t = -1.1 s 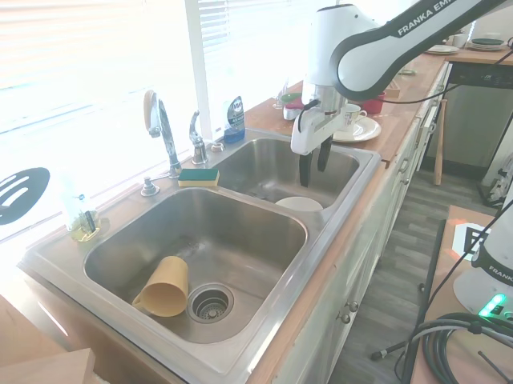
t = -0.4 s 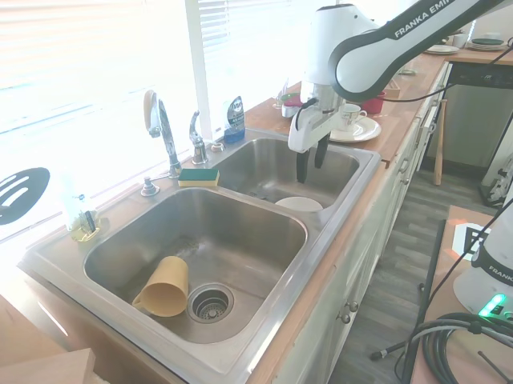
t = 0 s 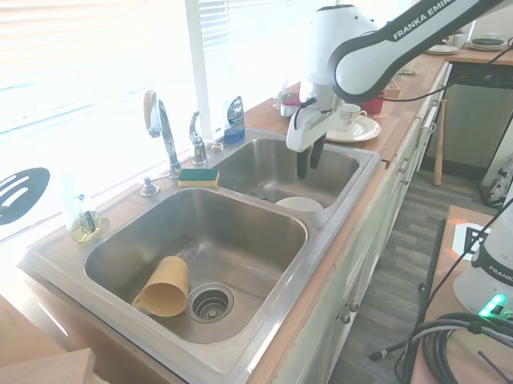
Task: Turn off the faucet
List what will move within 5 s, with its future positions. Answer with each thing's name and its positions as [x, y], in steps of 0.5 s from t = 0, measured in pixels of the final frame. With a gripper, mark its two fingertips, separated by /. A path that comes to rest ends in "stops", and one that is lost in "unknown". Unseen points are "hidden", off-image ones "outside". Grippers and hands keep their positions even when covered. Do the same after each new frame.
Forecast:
robot gripper: [301, 178]/[313, 169] [260, 157]/[267, 154] [224, 131]/[228, 130] [204, 110]/[207, 111] [195, 108]/[198, 108] [194, 120]/[197, 119] [193, 117]/[196, 116] [191, 104]/[194, 104] [193, 112]/[196, 111] [197, 122]/[201, 121] [205, 135]/[208, 134]

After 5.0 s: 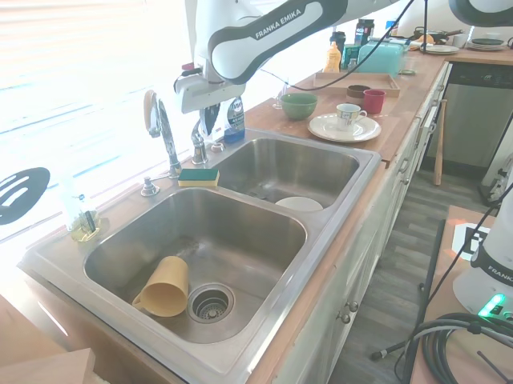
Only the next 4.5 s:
robot gripper: [206, 136]/[209, 135] [201, 119]/[204, 118] [202, 117]/[205, 116] [201, 117]/[204, 116] [203, 125]/[206, 124] [206, 130]/[209, 129] [224, 138]/[228, 138] [248, 149]/[251, 149] [275, 160]/[279, 160] [302, 172]/[306, 172]

